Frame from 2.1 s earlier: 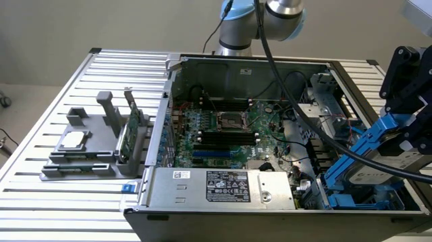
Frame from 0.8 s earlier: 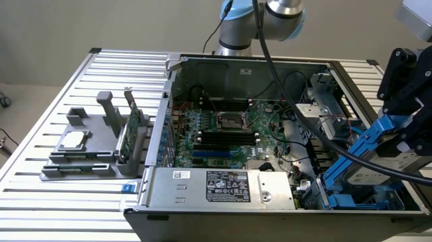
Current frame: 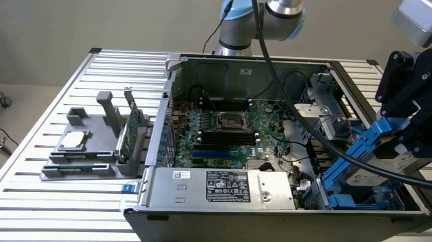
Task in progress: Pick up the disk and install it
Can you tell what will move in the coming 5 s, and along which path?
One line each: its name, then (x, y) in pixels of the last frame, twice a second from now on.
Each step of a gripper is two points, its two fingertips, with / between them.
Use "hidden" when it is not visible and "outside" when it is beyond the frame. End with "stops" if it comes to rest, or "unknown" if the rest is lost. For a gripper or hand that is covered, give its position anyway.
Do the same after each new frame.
hard disk in blue caddy: (374, 158) (373, 158) (372, 159) (371, 160) (370, 161) (368, 162) (367, 163) (365, 164) (364, 165) stops
gripper: (372, 146)/(381, 162) (372, 147)/(380, 162) (371, 148)/(379, 163) (370, 148)/(378, 164) (369, 150)/(377, 165) (367, 151)/(375, 166) (364, 152)/(372, 167) (362, 152)/(369, 167) (360, 153)/(367, 168) (357, 154)/(364, 169) (355, 155)/(361, 170)

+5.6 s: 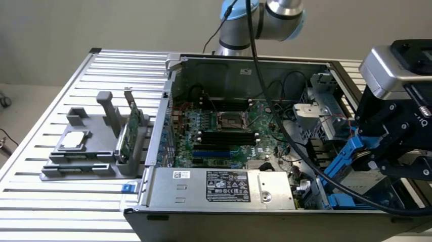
hard disk in blue caddy: (360, 168) (359, 169) (358, 170) (357, 171) (357, 171) (358, 171) (358, 171) (358, 170) (358, 171) (354, 182) (352, 190)

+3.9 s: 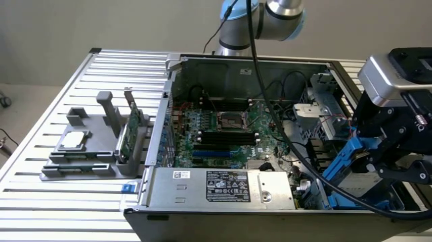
hard disk in blue caddy: (359, 169) (355, 180) (352, 189) (352, 192) stops

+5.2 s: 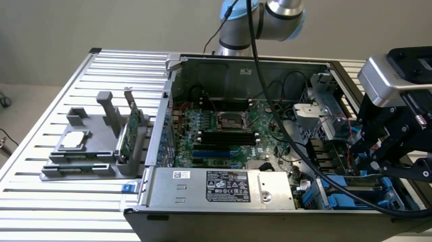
gripper: (355, 157)/(361, 173) (356, 157)/(363, 172) (358, 157)/(363, 172) (359, 157)/(364, 172) (360, 157)/(364, 172) (362, 158)/(365, 172) (363, 158)/(365, 173) (366, 159)/(366, 173) (367, 159)/(367, 173) (370, 160)/(367, 173) (372, 161)/(368, 174)

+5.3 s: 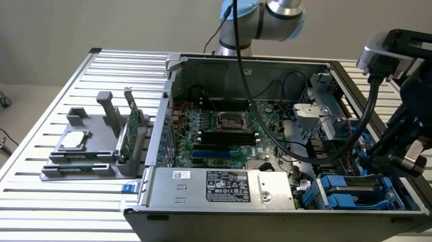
gripper: (373, 162)/(368, 174) (375, 163)/(369, 175) (377, 164)/(370, 175) (379, 166)/(370, 175) (381, 167)/(371, 176) (382, 169)/(371, 177) (384, 170)/(372, 177) (386, 172)/(372, 178) (387, 174)/(373, 178) (389, 176)/(373, 179) (390, 178)/(373, 180)

